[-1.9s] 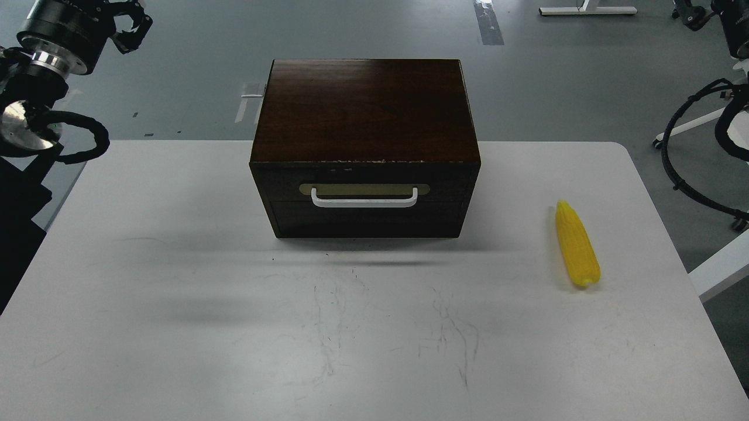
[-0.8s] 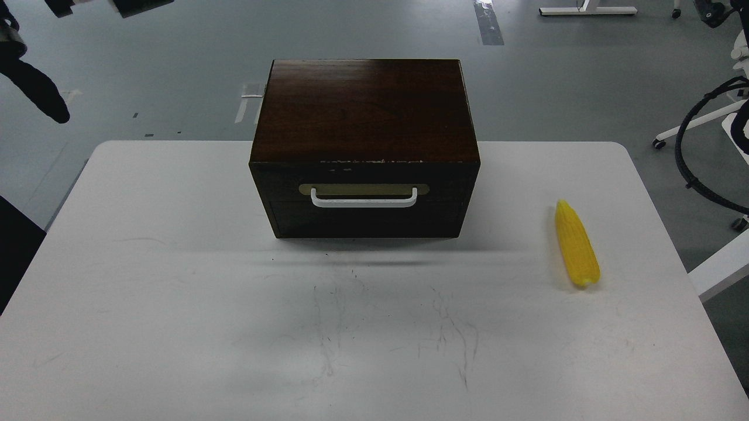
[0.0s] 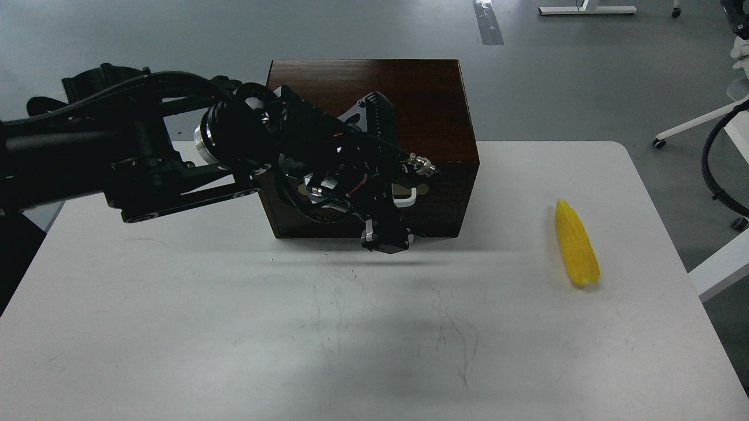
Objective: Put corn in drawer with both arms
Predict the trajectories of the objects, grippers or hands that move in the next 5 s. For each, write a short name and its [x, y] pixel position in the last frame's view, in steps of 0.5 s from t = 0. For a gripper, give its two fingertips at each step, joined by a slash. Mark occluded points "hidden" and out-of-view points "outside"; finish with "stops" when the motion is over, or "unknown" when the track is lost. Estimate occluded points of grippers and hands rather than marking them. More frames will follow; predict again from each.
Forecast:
dark wooden drawer with white handle: [365, 194] [365, 194] [365, 194] [365, 194] [365, 199] [365, 205] [365, 210] stops
robot's left gripper: [416, 228]/[411, 180] [398, 234]/[394, 187] [379, 232]/[372, 188] [359, 234]/[353, 191] [365, 260]/[363, 216] [365, 274]/[366, 228] [368, 295]/[372, 246] [372, 313]/[379, 260] [375, 322]/[383, 268] [374, 306]/[379, 252] [372, 299]/[376, 245]
robot's right gripper: outside outside/[719, 31] outside/[720, 31] outside/[730, 27] outside/[736, 26] outside/[742, 24] outside stops

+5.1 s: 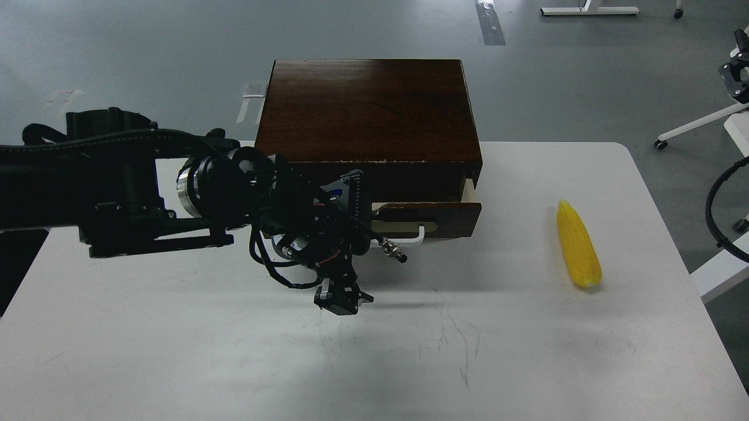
yellow corn cob: [577, 244] [577, 244] [577, 244] [577, 244] [577, 244] [577, 244] [577, 244] [577, 244] [577, 244] [581, 201] [587, 141]
robot's left gripper: [373, 303]/[377, 249] [375, 312]/[381, 257] [377, 319]/[384, 263] [377, 306]/[383, 251] [378, 288]/[381, 234] [393, 250]/[388, 191] [370, 31]/[333, 36] outside outside outside outside
robot's right gripper: outside/[748, 26] outside/[748, 29] outside/[748, 29] outside/[745, 30] outside/[743, 31] outside/[741, 36] outside/[730, 71] [608, 116]/[629, 149] [555, 204]/[591, 215] [556, 220]/[572, 224] [573, 219]/[573, 219]

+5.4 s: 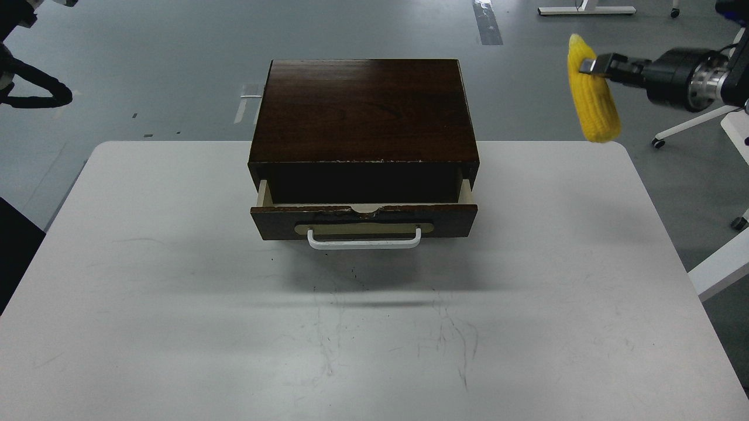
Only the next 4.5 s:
yellow corn cob: [592, 91] [450, 69] [371, 139] [378, 177] [384, 183] [373, 187] [366, 176] stops
robot's left gripper: outside outside outside outside outside outside outside outside outside/[137, 17] unknown
robot's right gripper: [586, 56]/[586, 56] [389, 14]/[389, 14] [341, 135]/[341, 135] [356, 185]/[356, 185] [360, 193]/[364, 166] [358, 200]/[366, 150] [324, 0]/outside outside outside unknown

